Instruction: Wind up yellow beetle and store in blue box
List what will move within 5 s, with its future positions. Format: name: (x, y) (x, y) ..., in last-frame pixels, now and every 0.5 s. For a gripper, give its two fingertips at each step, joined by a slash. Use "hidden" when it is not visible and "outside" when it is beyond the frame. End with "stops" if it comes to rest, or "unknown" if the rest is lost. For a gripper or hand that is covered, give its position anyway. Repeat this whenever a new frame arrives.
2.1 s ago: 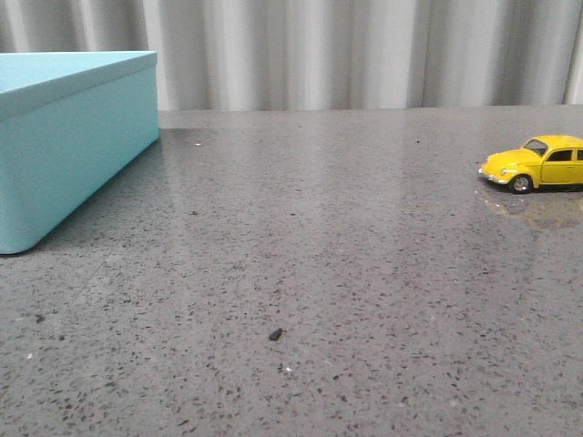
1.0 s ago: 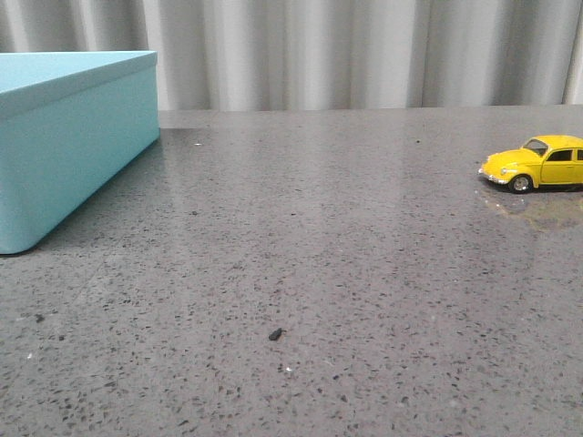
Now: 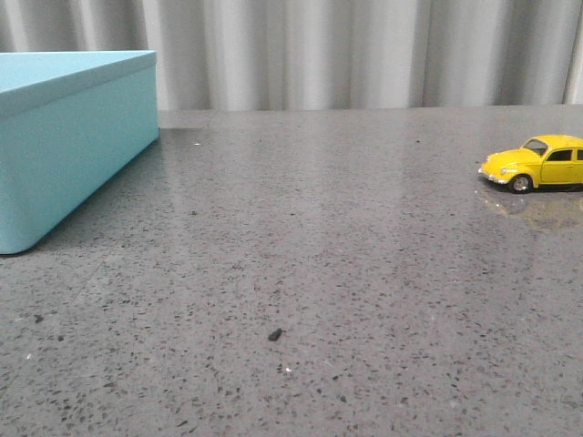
robot's right gripper: outside outside outside outside outside outside outside outside (533, 62)/(533, 62) (512, 117)/(512, 117) (516, 133)/(516, 133)

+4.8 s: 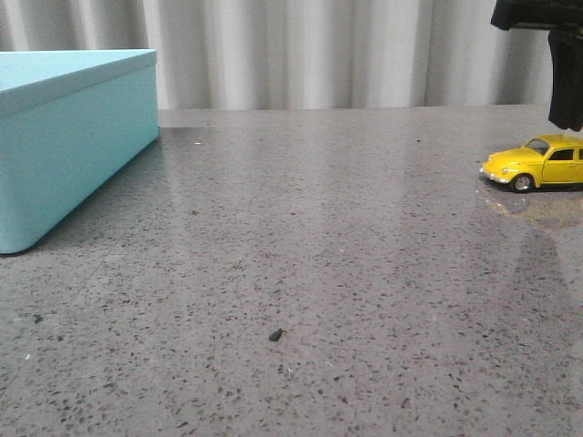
yellow toy beetle car: (542, 164) (540, 164) (560, 164) (576, 163) (569, 164) (443, 166) (168, 175) stops
robot's right gripper: (518, 128)/(518, 128) (514, 139)/(514, 139) (540, 140)/(540, 140) outside outside outside outside outside outside outside outside

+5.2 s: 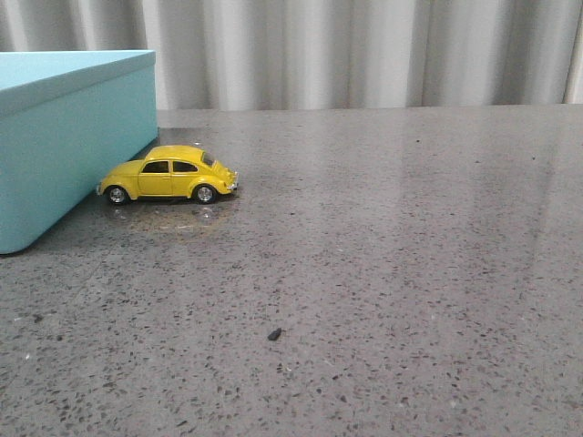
yellow toy beetle car: (168, 175) (168, 175) (168, 175) (168, 175) (168, 175) (168, 175) (168, 174) (169, 174) (169, 159) (201, 64) hidden
robot's left gripper: outside outside (154, 25)/(170, 35) (183, 92)/(188, 117) (186, 135)/(189, 163) (195, 141)/(198, 168) (190, 160)/(191, 183) (190, 163)/(190, 179) (191, 146)/(192, 161) (217, 55)/(221, 66) outside

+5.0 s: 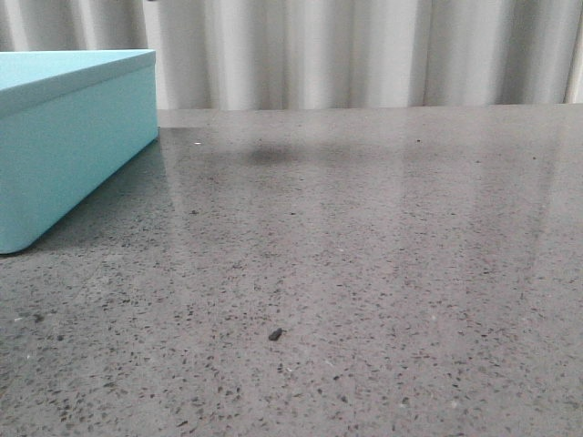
robot's left gripper: outside outside (13, 4)/(30, 9) (12, 104)/(27, 109) (23, 123)/(41, 128) (20, 124)/(42, 130) (21, 38)/(21, 38) outside outside outside outside

